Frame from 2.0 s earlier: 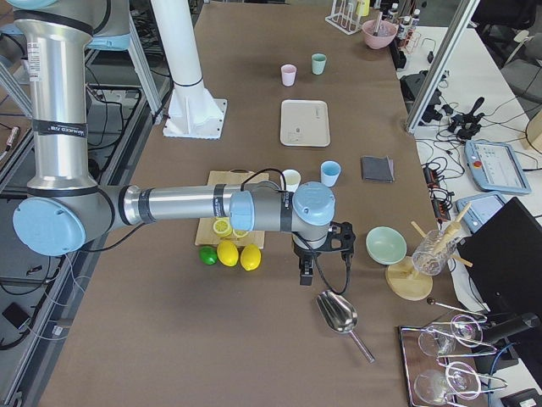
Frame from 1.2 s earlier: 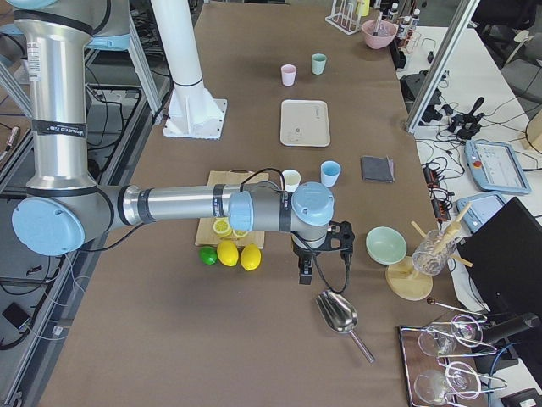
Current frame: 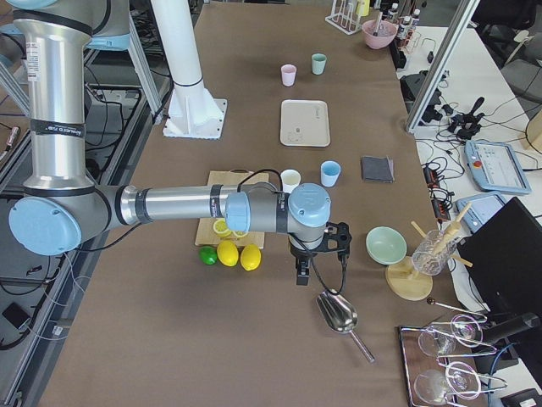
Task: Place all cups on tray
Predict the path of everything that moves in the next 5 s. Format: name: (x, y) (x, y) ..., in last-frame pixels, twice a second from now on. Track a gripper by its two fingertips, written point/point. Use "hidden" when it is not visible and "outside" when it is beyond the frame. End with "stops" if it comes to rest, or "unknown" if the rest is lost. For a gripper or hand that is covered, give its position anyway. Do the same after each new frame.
robot's right gripper: (302, 247)/(301, 278) (302, 246)/(301, 277) (302, 246)/(301, 277) (302, 246)/(302, 276) (304, 241)/(304, 271) (310, 208)/(313, 234) (310, 175)/(312, 198) (299, 169)/(300, 189) (290, 175)/(291, 195) (287, 176)/(287, 196) (288, 180)/(288, 198)

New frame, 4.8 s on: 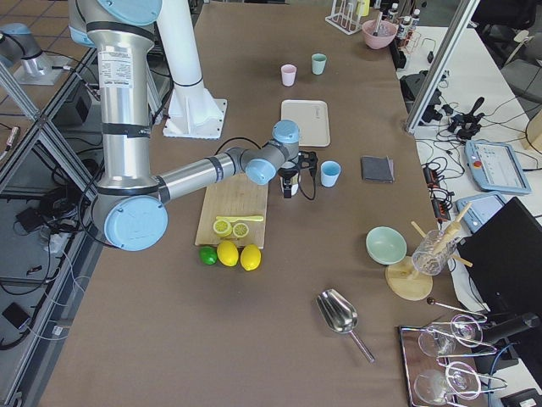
cream cup: (290, 182) (290, 179) (291, 174) (292, 155) (293, 137) (293, 126) stops
robot's left gripper: outside outside outside outside outside outside outside outside outside/(318, 5) (303, 21)/(305, 28) (295, 45)/(295, 53)
robot's right gripper: (287, 177)/(288, 197) (289, 182)/(289, 195) (291, 179)/(291, 180) (299, 151)/(299, 152) (296, 130)/(297, 131) (295, 129)/(295, 129) (293, 131)/(293, 132) (293, 127)/(293, 134) (299, 114)/(298, 130) (309, 123)/(308, 140) (317, 132)/(317, 150)

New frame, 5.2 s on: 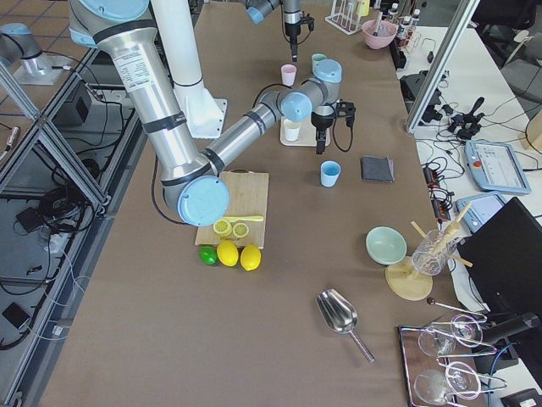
pink cup: (289, 75) (289, 75) (289, 75) (289, 74) (290, 73) (290, 72) hidden hidden hidden hidden (293, 103)
robot's left gripper: (293, 51)/(293, 59) (291, 57)/(292, 65) (291, 63)/(290, 70) (289, 65)/(289, 70) (288, 67)/(288, 67) (292, 66)/(292, 67) (296, 85)/(296, 85) (292, 96)/(292, 96) (292, 90)/(293, 96) (299, 71)/(301, 79) (305, 57)/(307, 64)
robot's right gripper: (319, 135)/(319, 153) (320, 137)/(320, 155) (322, 137)/(322, 156) (322, 138)/(322, 157) (323, 137)/(322, 156) (323, 136)/(323, 155) (323, 137)/(323, 156) (323, 137)/(323, 156) (325, 137)/(326, 156) (335, 149)/(338, 167) (331, 161)/(335, 179)

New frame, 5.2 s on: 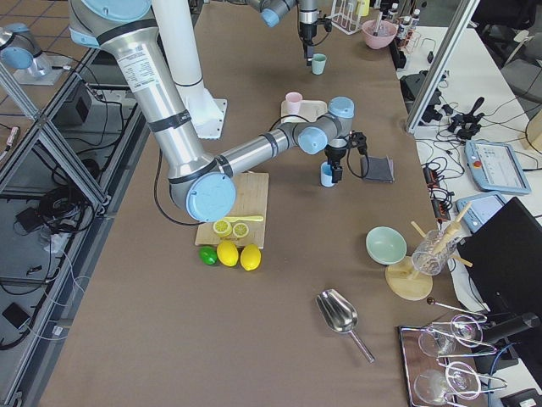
blue cup: (330, 173) (330, 173) (330, 171) (328, 151) (326, 131) (323, 122) (321, 129) stops
robot's left gripper: (305, 56)/(307, 63) (305, 56)/(308, 63) (306, 56)/(308, 63) (306, 55)/(308, 62) (309, 51)/(311, 59) (315, 41)/(315, 48) (315, 38)/(316, 46) (316, 38)/(316, 45) (316, 30)/(315, 38) (321, 31)/(320, 40) (323, 39)/(321, 48)
robot's right gripper: (329, 164)/(334, 181) (329, 172)/(333, 188) (331, 175)/(332, 181) (331, 157)/(331, 158) (327, 129)/(327, 130) (324, 124)/(324, 124) (320, 132)/(320, 132) (320, 131)/(320, 132) (325, 112)/(325, 125) stops

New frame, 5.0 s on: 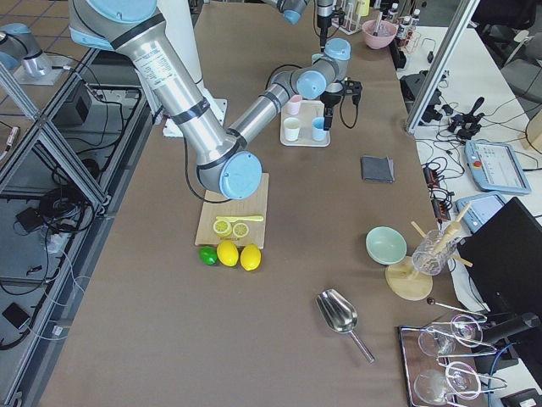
green cup: (318, 64) (319, 64) (320, 64) (322, 67) (324, 71) hidden hidden hidden hidden (318, 102) (318, 102)
robot's left gripper: (323, 40)/(321, 49) (321, 49)/(319, 57) (319, 55)/(319, 57) (322, 51)/(322, 51) (325, 62)/(325, 62) (314, 86)/(314, 86) (311, 93)/(311, 93) (314, 94)/(314, 94) (318, 89)/(318, 92) (323, 55)/(324, 63) (333, 15)/(332, 22)
robot's right gripper: (327, 112)/(326, 129) (328, 115)/(327, 132) (330, 116)/(328, 133) (330, 119)/(329, 136) (331, 126)/(330, 143) (331, 132)/(331, 150) (330, 133)/(331, 152) (330, 133)/(331, 152) (330, 134)/(331, 152) (331, 145)/(331, 164) (318, 198)/(321, 222)

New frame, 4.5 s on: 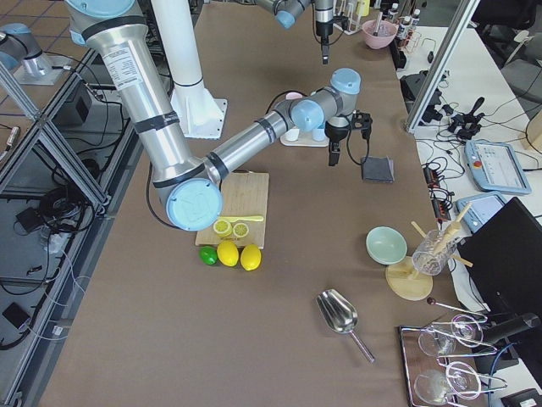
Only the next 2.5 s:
robot's left gripper: (323, 55)/(324, 63) (333, 15)/(332, 23) outside outside outside outside
robot's right gripper: (331, 144)/(331, 164) (318, 197)/(322, 221) (305, 250)/(308, 279) (299, 268)/(300, 299) stops

